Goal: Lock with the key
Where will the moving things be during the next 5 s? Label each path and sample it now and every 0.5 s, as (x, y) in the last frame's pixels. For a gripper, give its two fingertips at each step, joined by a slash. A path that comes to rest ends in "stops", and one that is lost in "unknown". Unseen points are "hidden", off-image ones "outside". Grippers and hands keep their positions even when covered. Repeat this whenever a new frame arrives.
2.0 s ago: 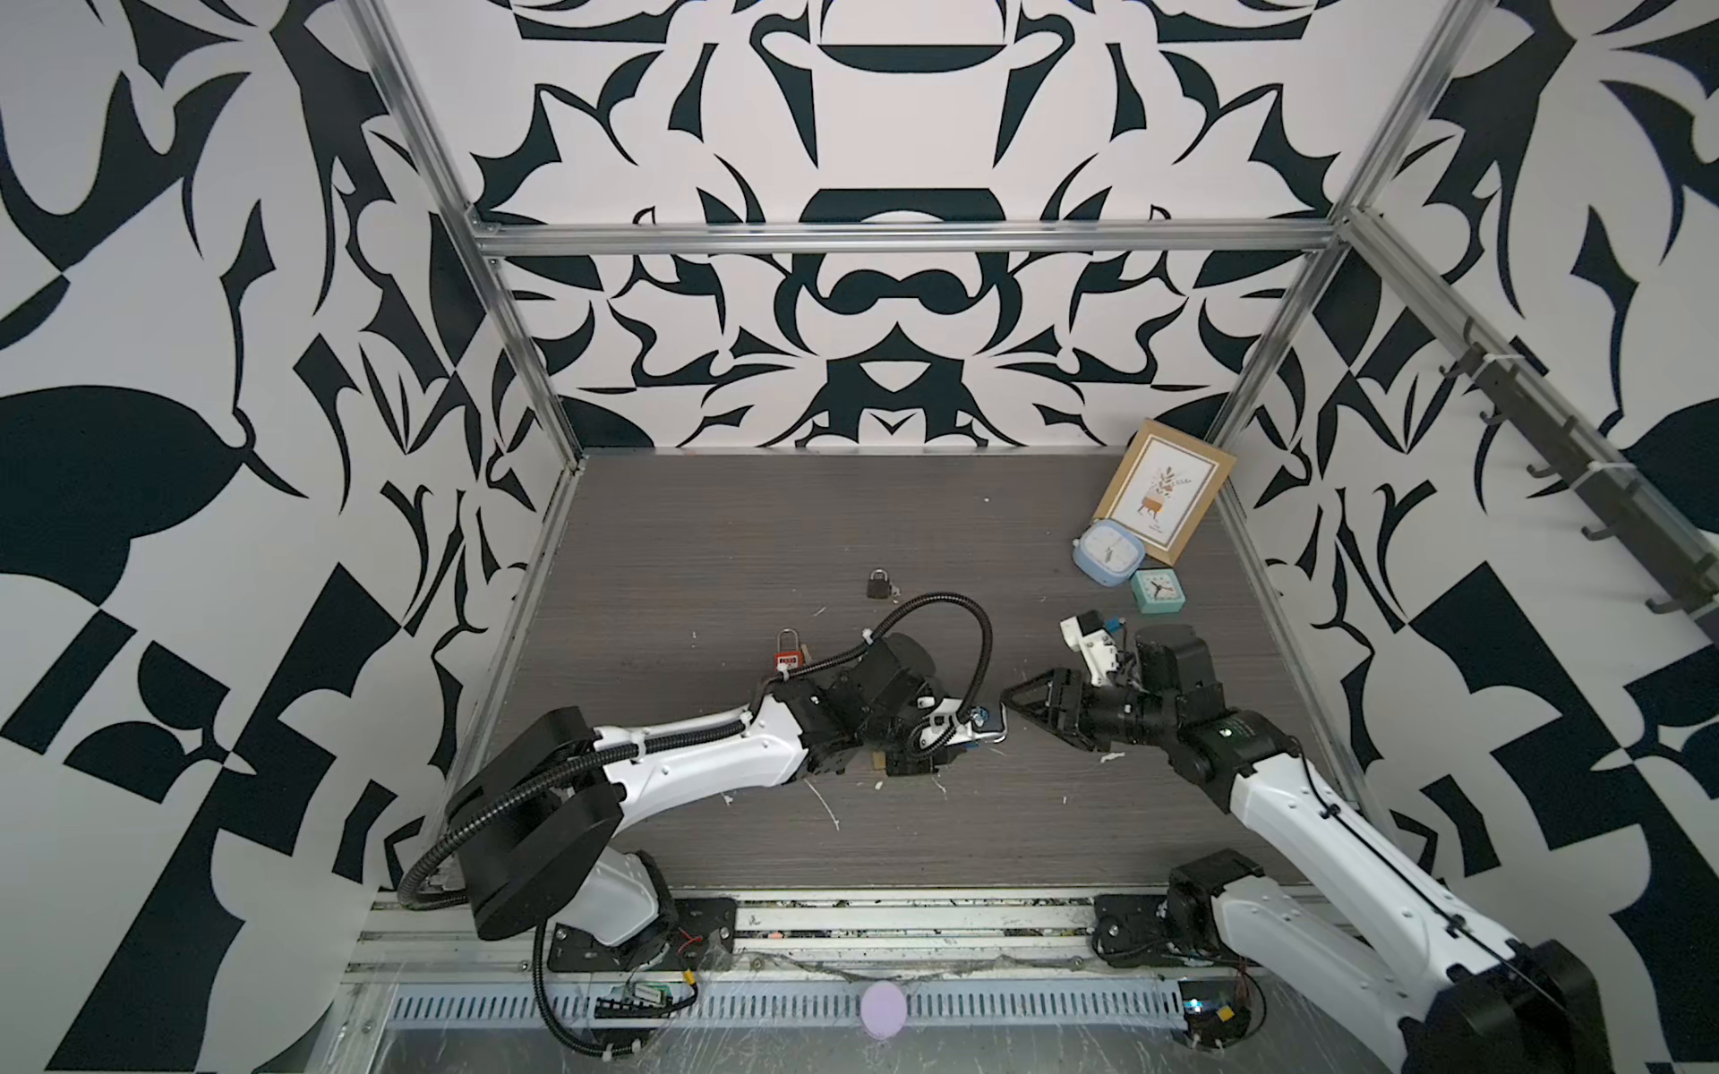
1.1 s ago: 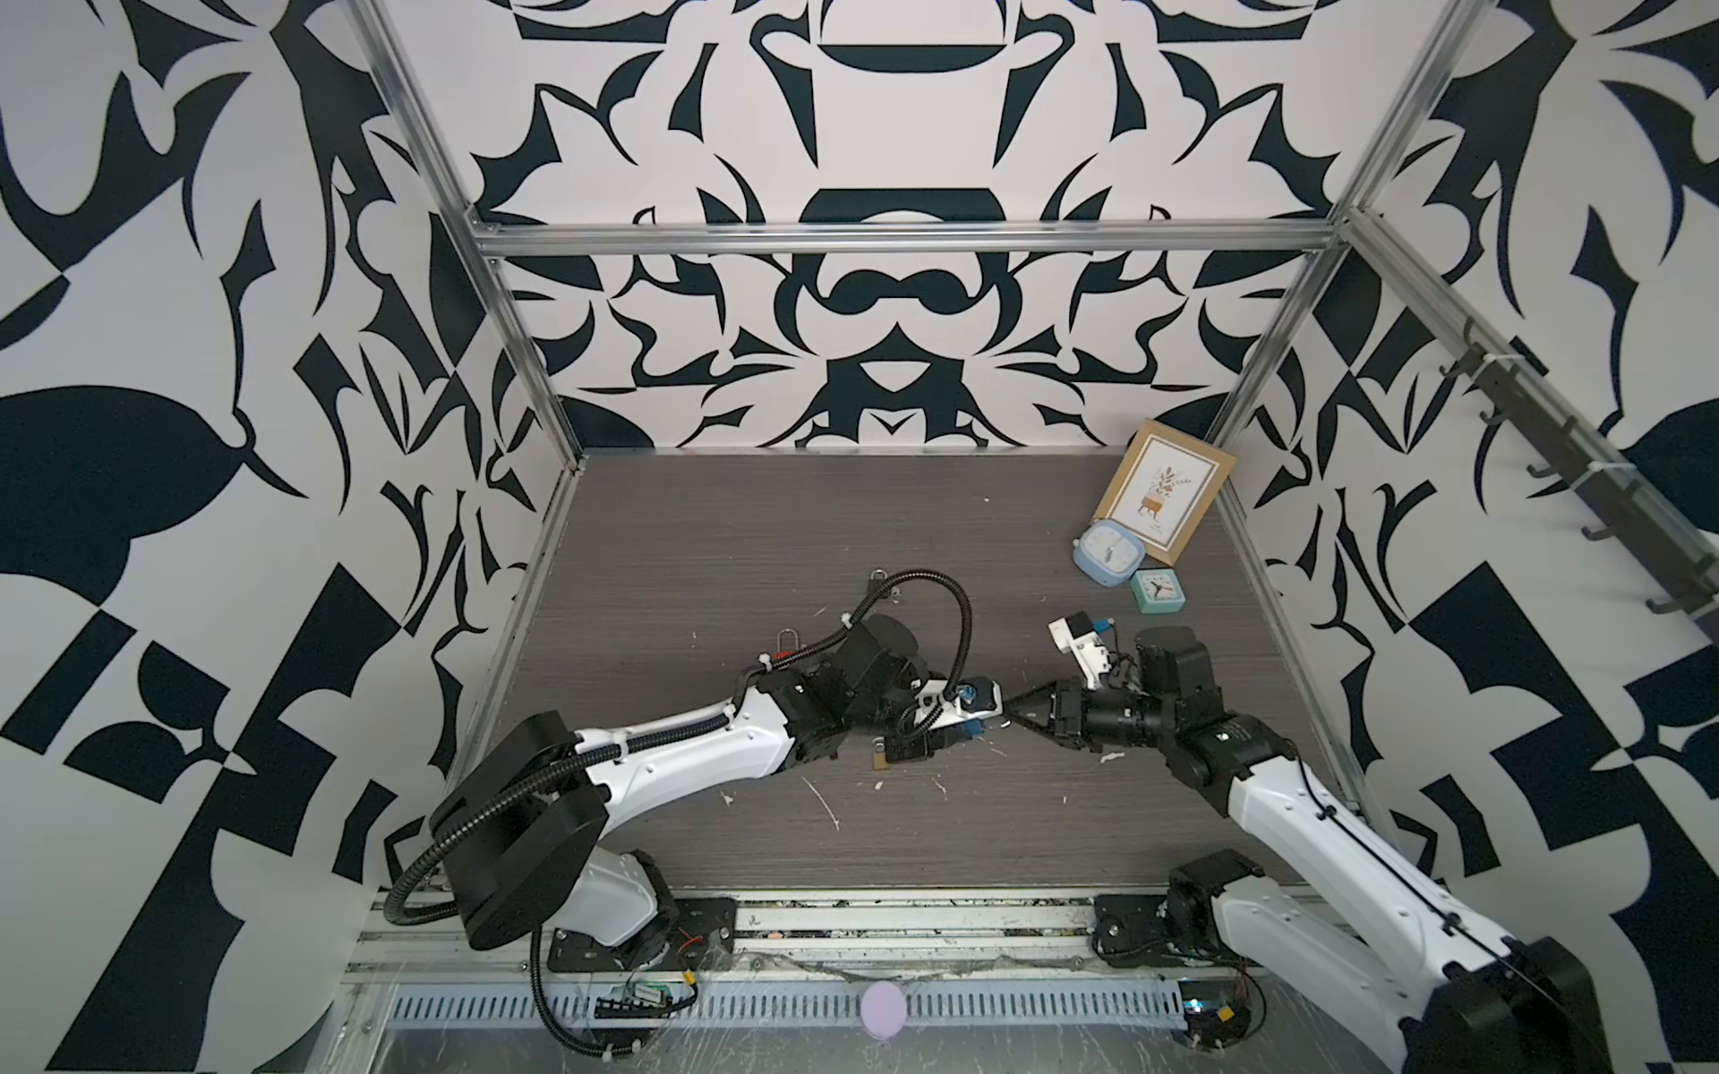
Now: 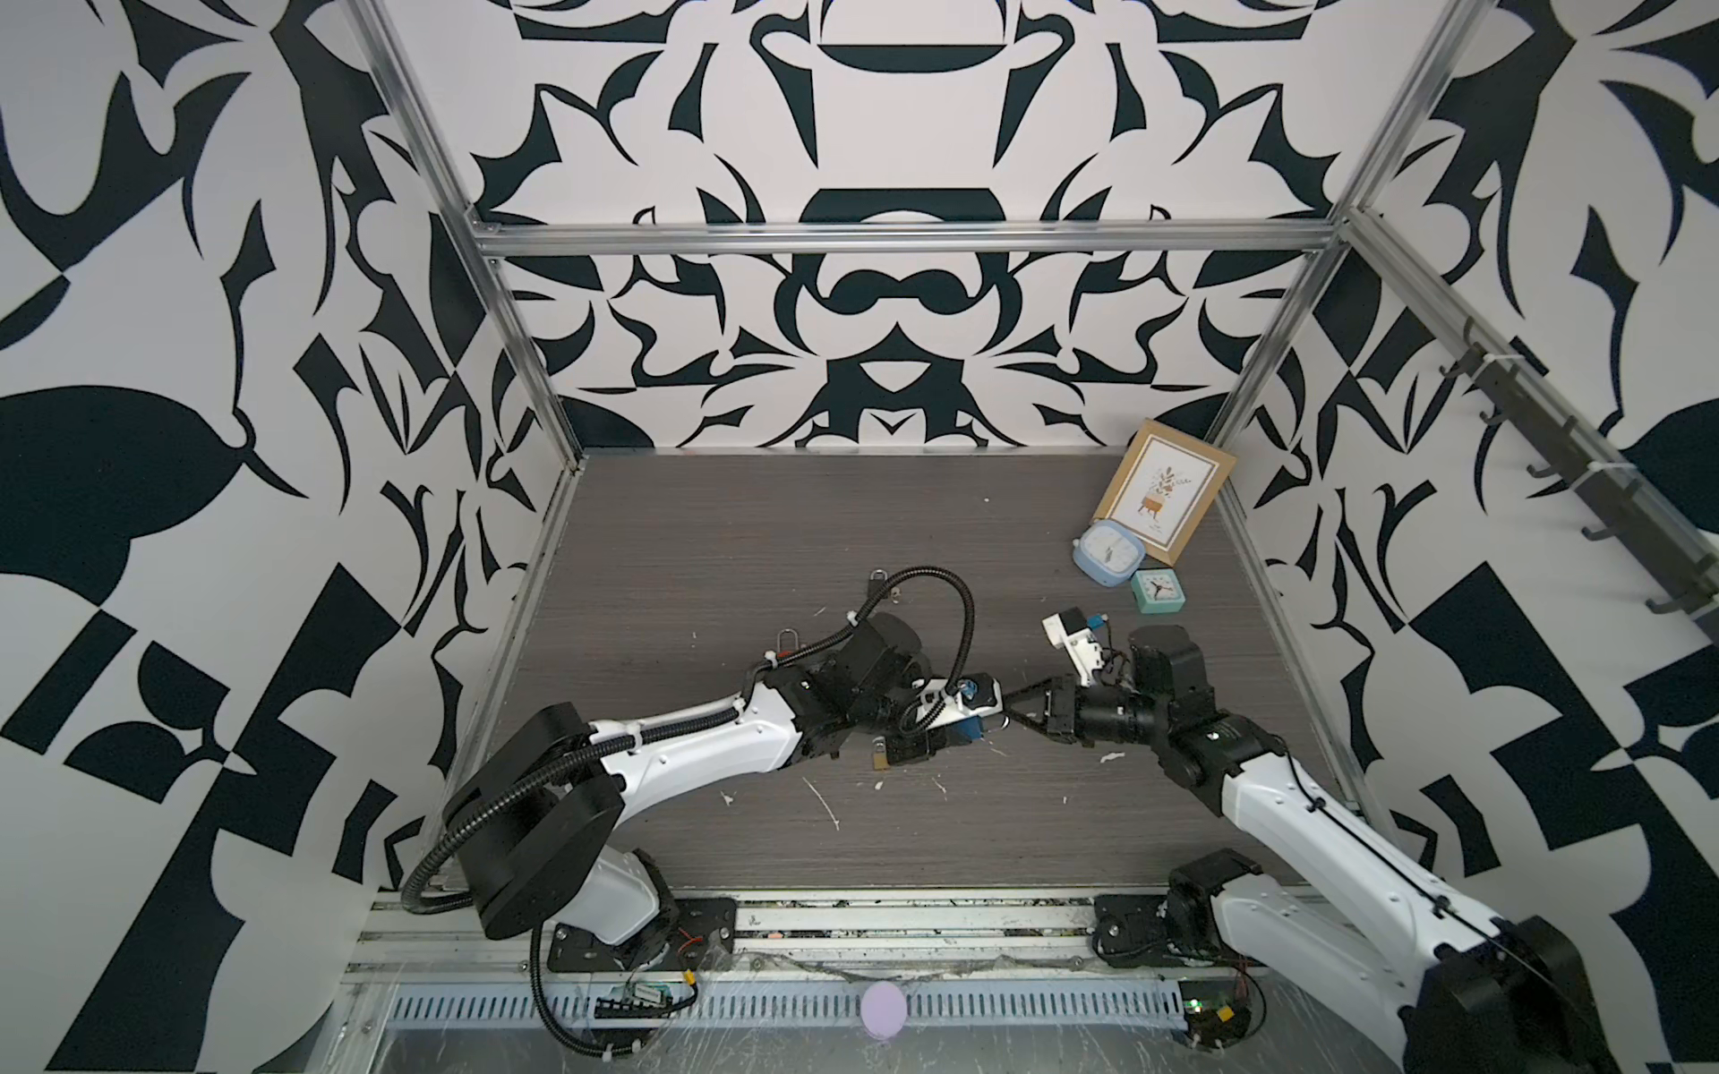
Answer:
blue padlock: (970, 728) (965, 723) (962, 770) (955, 743) (950, 738) (948, 746) stops
robot's left gripper: (964, 709)/(968, 738) (959, 704)/(964, 732) (988, 674)/(988, 675) (939, 637)/(953, 675) (910, 643)/(929, 685) (914, 665)/(929, 709) (918, 698)/(931, 746) (934, 716)/(947, 777) (941, 724)/(954, 784) stops
robot's right gripper: (995, 705)/(996, 705) (984, 700)/(986, 701) (972, 738)/(973, 738) (973, 712)/(975, 713) (956, 697)/(957, 697) (971, 730)/(973, 730) (978, 731)/(993, 735) (1005, 715)/(1037, 726) (1016, 711)/(1050, 724) stops

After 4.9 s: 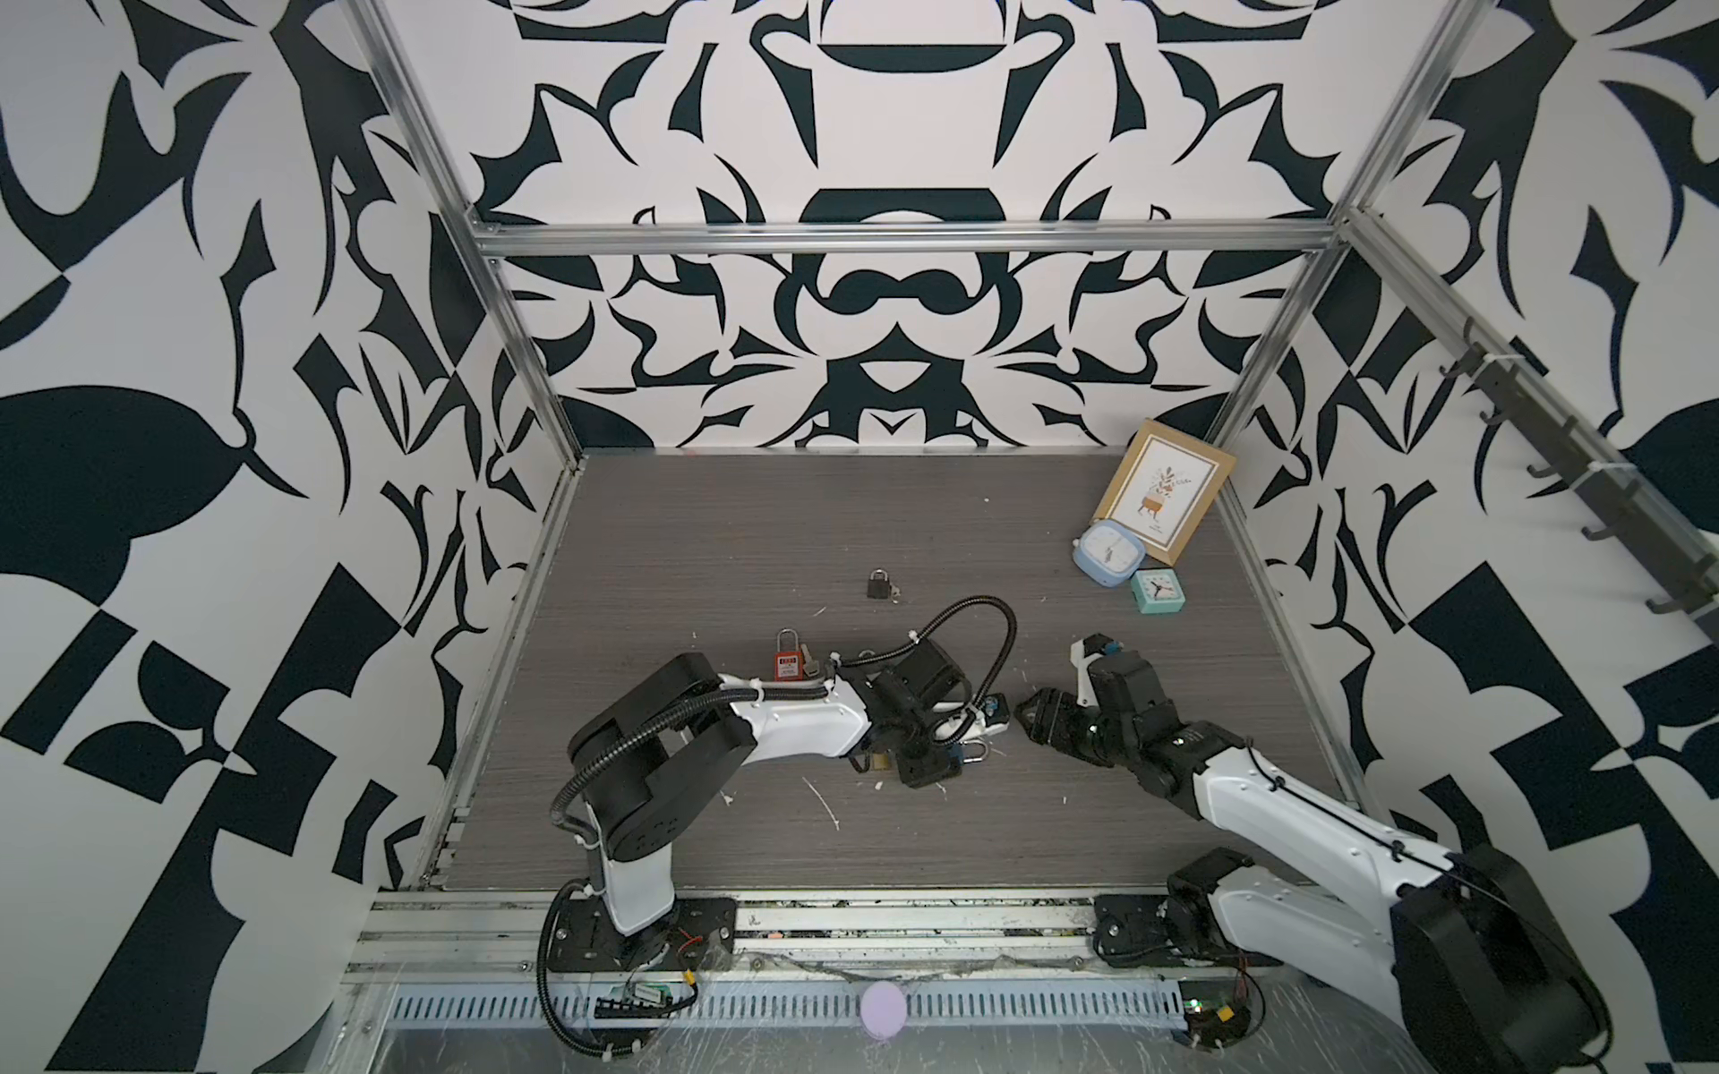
blue padlock: (956, 752) (956, 752) (958, 723) (959, 710) (959, 709) (961, 707) (960, 706) (955, 704) (946, 698) stops
robot's left gripper: (944, 734)/(954, 773) (947, 740)/(953, 766) (939, 725)/(945, 753) (944, 690)/(950, 719) (952, 686)/(958, 715) (957, 686)/(963, 714) (959, 687)/(964, 715) (956, 690)/(962, 717) (945, 683)/(953, 708) (941, 672)/(951, 696) (940, 671)/(951, 694)
robot's right gripper: (1018, 711)/(1052, 724) (1018, 711)/(1053, 724) (1003, 674)/(1031, 688) (986, 679)/(1002, 690) (985, 691)/(991, 697) (986, 688)/(987, 689) (984, 689)/(985, 690) (975, 692)/(976, 693) (960, 684)/(962, 685) stops

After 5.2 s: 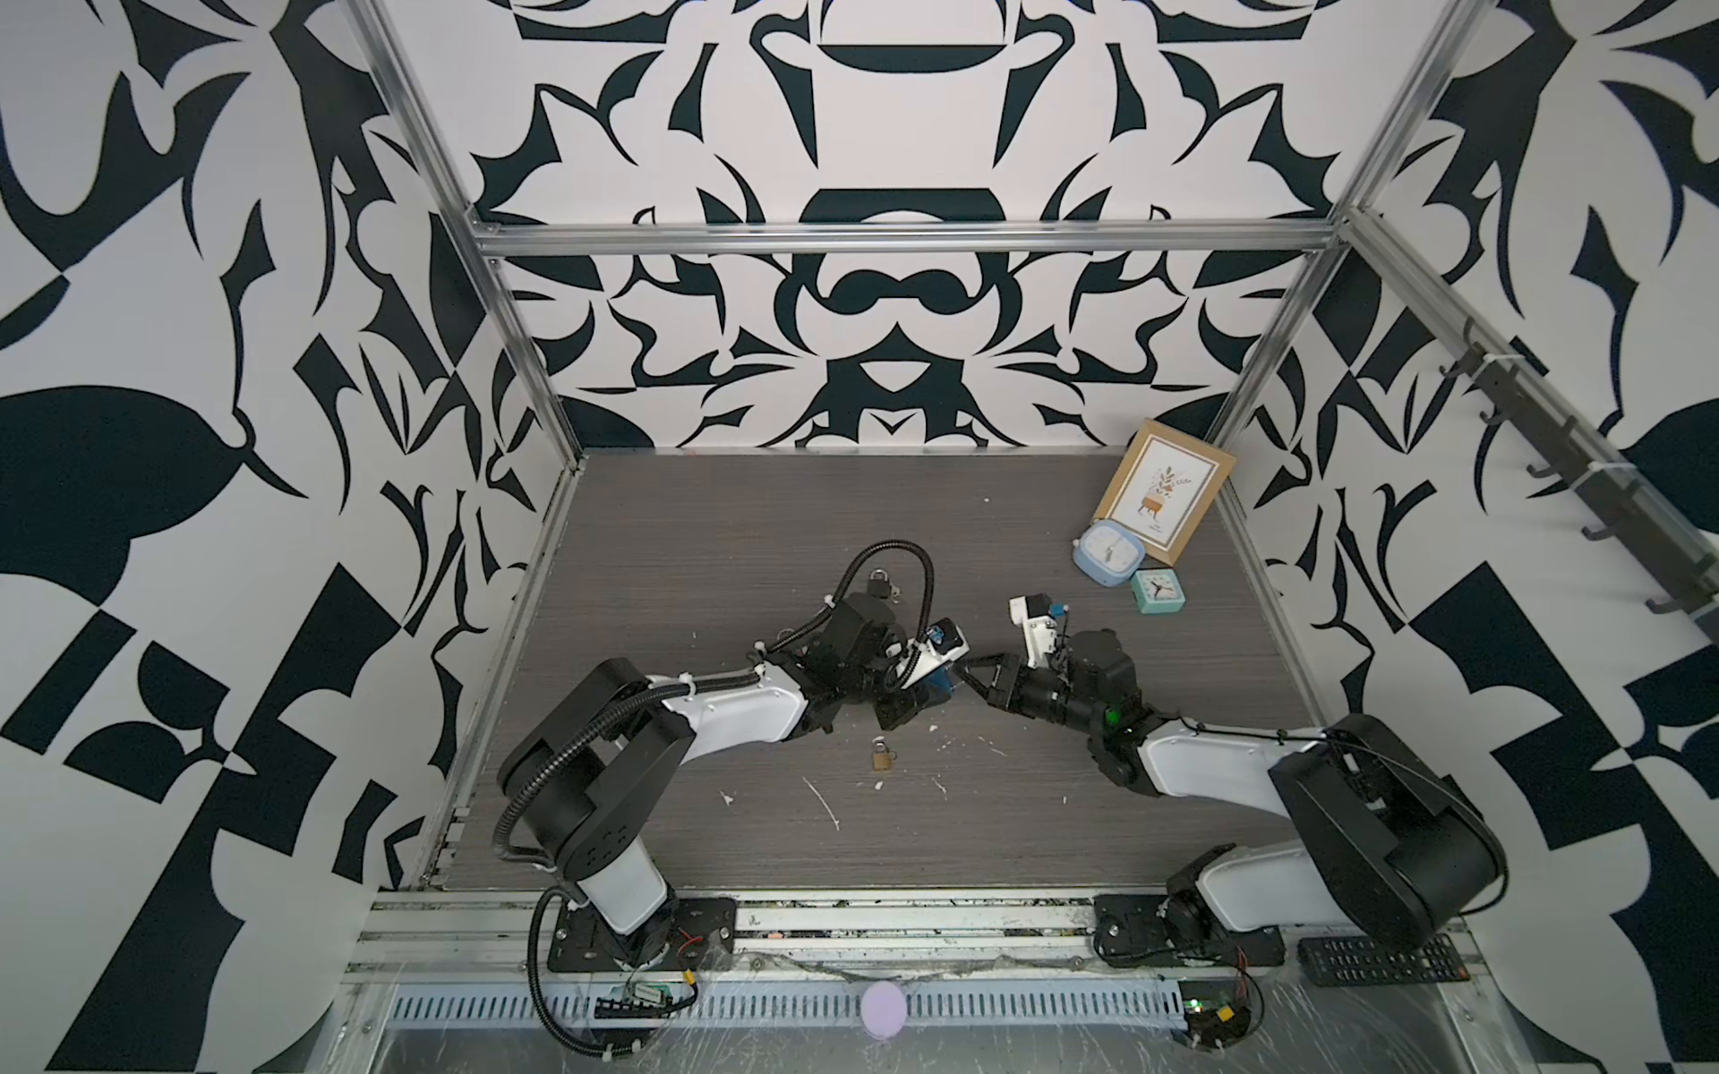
blue padlock: (940, 685) (942, 679) (945, 673) (944, 673) (942, 693) (940, 725) (957, 752) (970, 763) (970, 763) hidden hidden
robot's left gripper: (939, 668)/(949, 691) (945, 658)/(956, 680) (946, 655)/(957, 676) (941, 660)/(952, 680) (949, 669)/(958, 690) (944, 714)/(945, 739) (977, 696)/(977, 696) (942, 605)/(960, 680) (912, 603)/(950, 670) (942, 702)/(987, 761) (945, 737)/(988, 785)
robot's right gripper: (953, 672)/(954, 673) (957, 663)/(958, 663) (957, 661)/(959, 662) (953, 668)/(954, 669) (958, 674)/(960, 675) (952, 723)/(954, 724) (966, 785)/(968, 786) (992, 745)/(998, 748) (993, 705)/(1023, 718) (1050, 684)/(1110, 710) (1064, 694)/(1128, 721)

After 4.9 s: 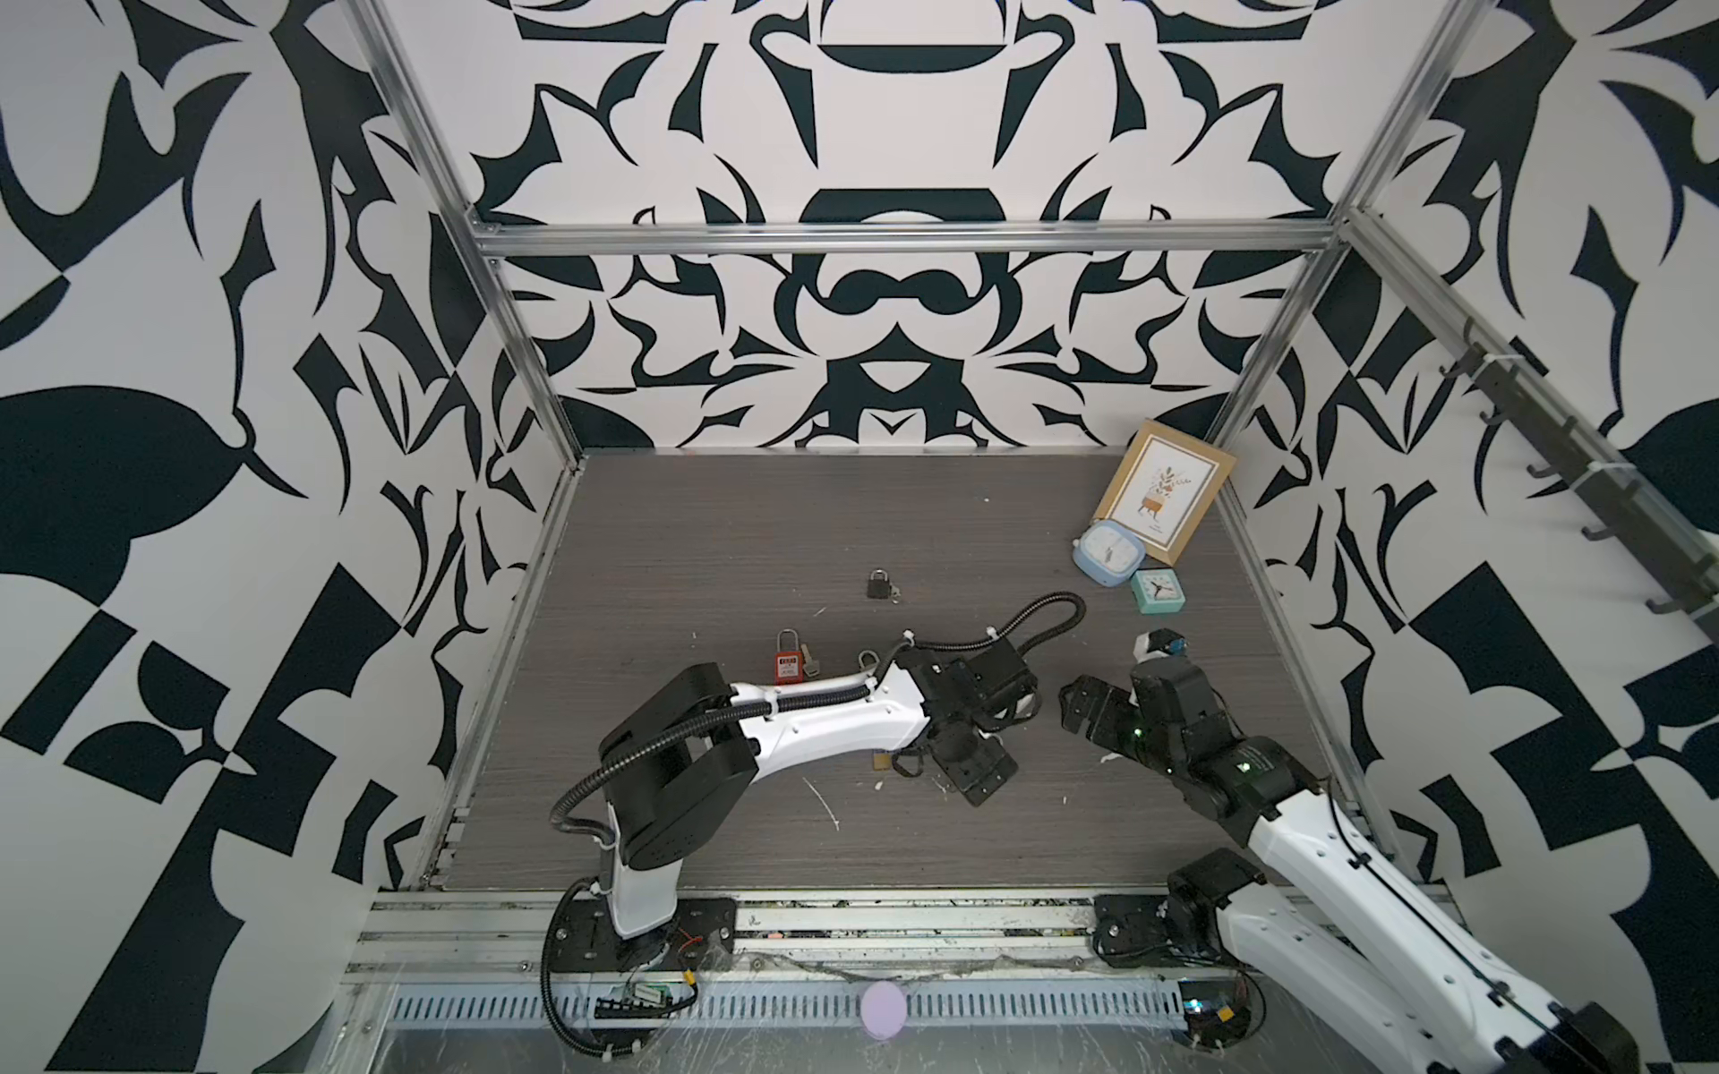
robot's left gripper: (946, 731)/(989, 782) (943, 743)/(982, 787) (951, 741)/(980, 774) (960, 752)/(976, 772) (949, 705)/(960, 728) (965, 697)/(972, 723) stops
robot's right gripper: (1063, 693)/(1126, 720) (1064, 695)/(1128, 723) (1065, 695)/(1129, 722) (1065, 694)/(1129, 721) (1033, 674)/(1086, 696) (985, 697)/(1005, 708) (979, 704)/(985, 708) stops

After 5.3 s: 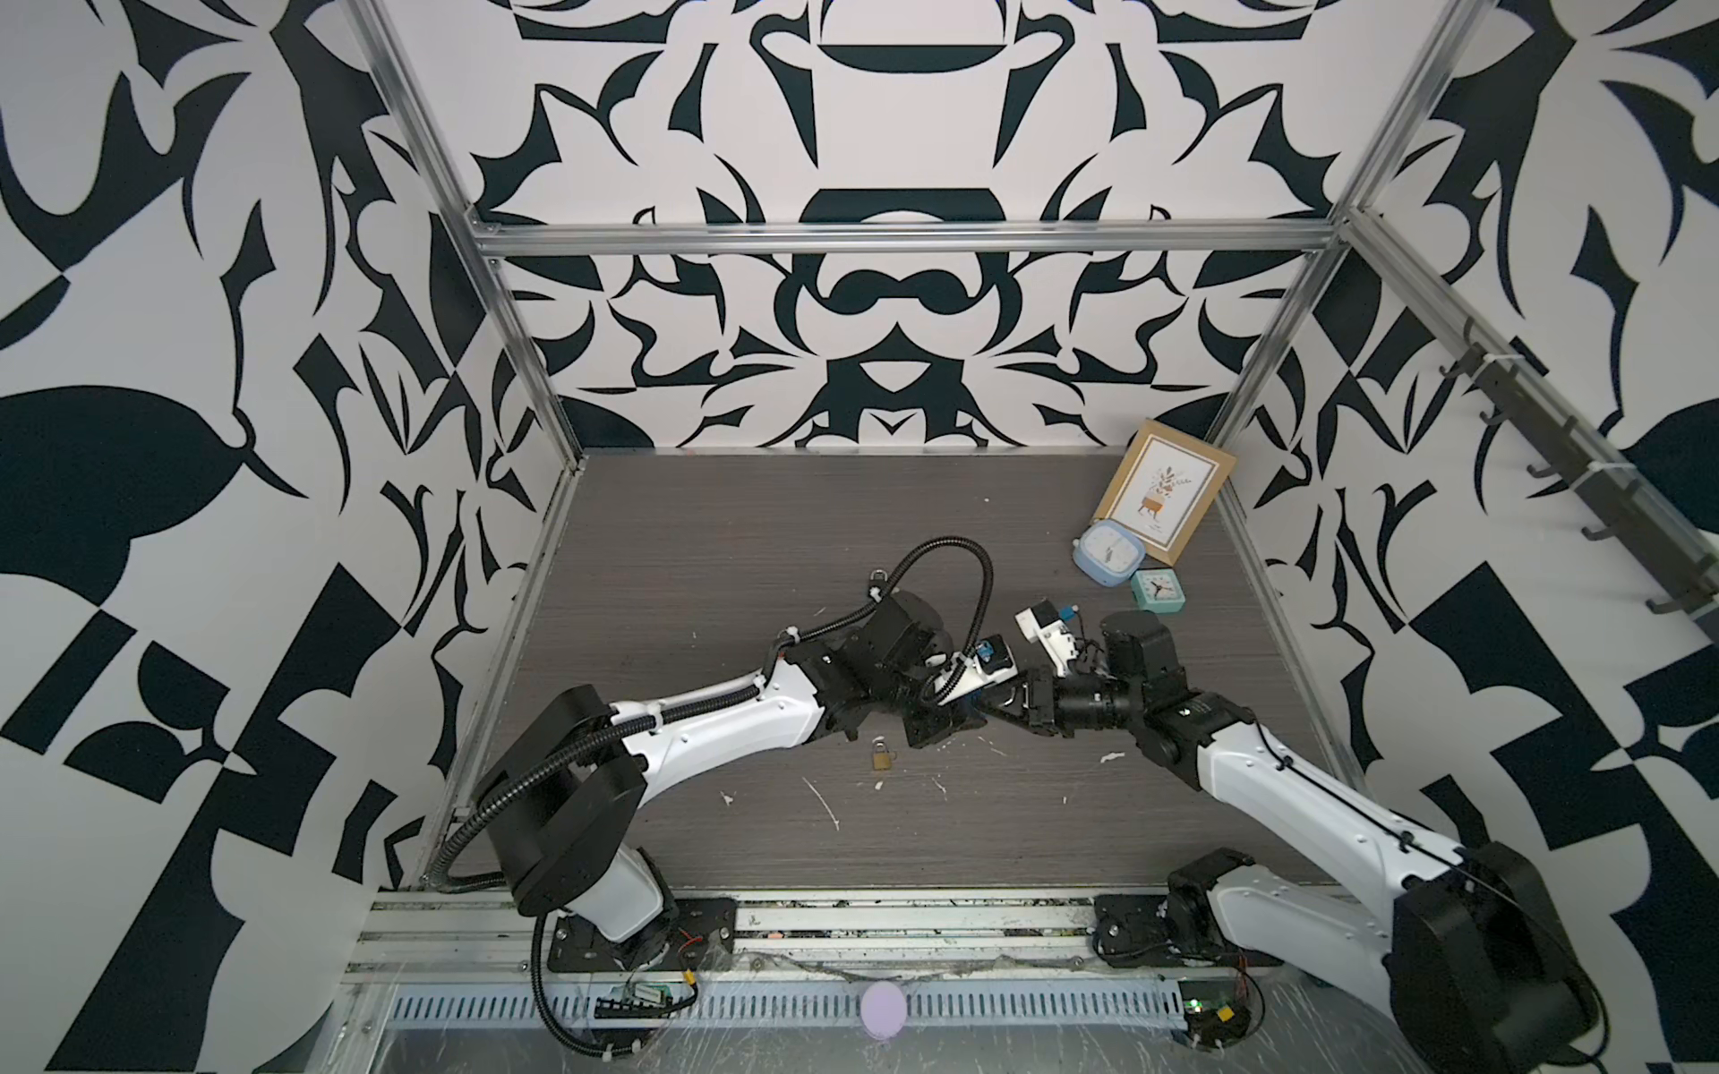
blue padlock: (972, 703) (968, 718) (964, 731) (964, 733) (962, 728) (956, 725) (948, 716) (941, 702) (936, 691) (936, 681) (939, 672)
robot's left gripper: (972, 691)/(980, 719) (965, 692)/(972, 721) (960, 716)/(960, 747) (963, 717)/(962, 747) (962, 713)/(962, 743) (956, 707)/(958, 737) (947, 700)/(952, 729) (937, 686)/(944, 714) (937, 675)/(945, 701) (933, 666)/(942, 691) (934, 658)/(944, 682)
robot's right gripper: (974, 702)/(978, 704) (990, 692)/(1009, 700) (997, 717)/(1007, 722) (997, 727)/(999, 728) (993, 720)/(994, 720) (984, 715)/(985, 715) (972, 706)/(973, 707) (960, 692)/(961, 692) (957, 680)/(959, 680) (953, 673)/(955, 673) (949, 665)/(951, 666)

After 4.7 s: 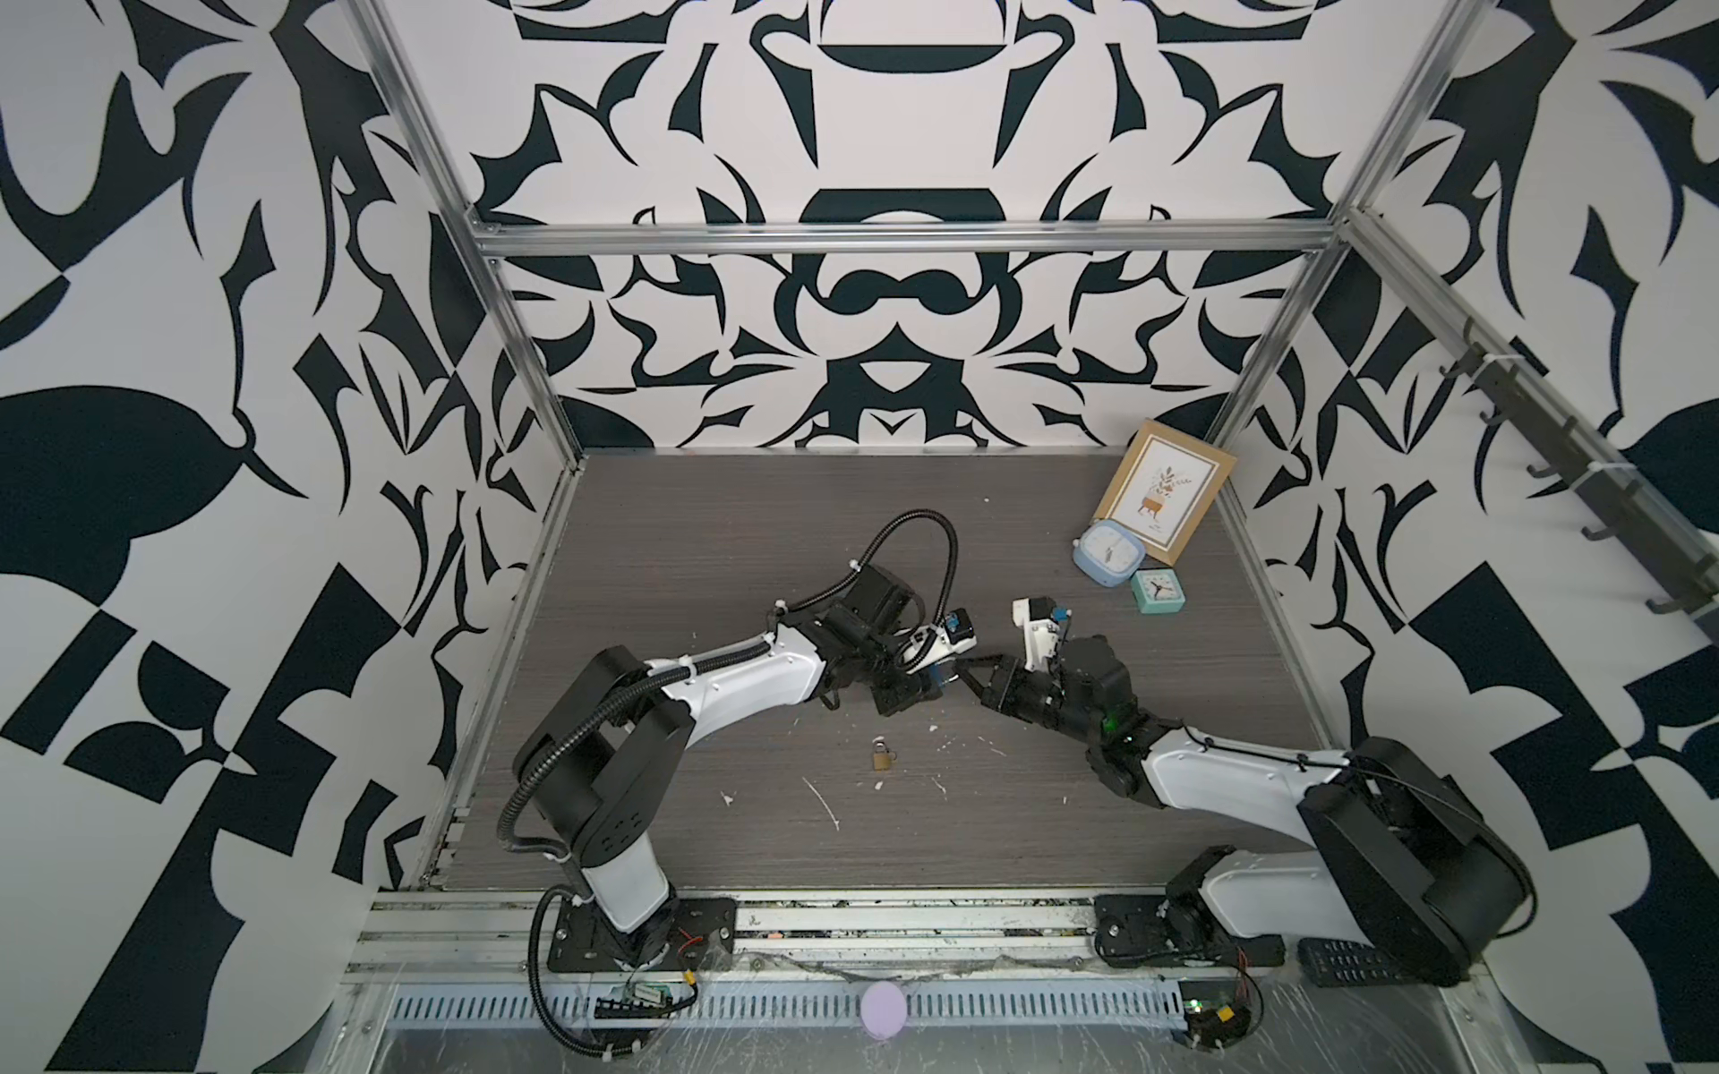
robot's left gripper: (933, 665)/(943, 689) (936, 658)/(945, 682) (946, 607)/(962, 629) (921, 596)/(944, 604) (913, 624)/(931, 608) (917, 636)/(933, 618) (917, 636)/(933, 618) (918, 636)/(933, 618) (917, 636)/(932, 617) (888, 612)/(902, 593) (928, 582)/(949, 569)
robot's right gripper: (951, 671)/(952, 672) (951, 664)/(952, 665) (970, 655)/(986, 657) (1002, 669)/(1025, 662) (976, 660)/(997, 655) (946, 645)/(962, 643) (936, 643)/(948, 642) (931, 642)/(938, 642) (931, 639)/(931, 639) (940, 660)/(940, 660) (1005, 656)/(1006, 656)

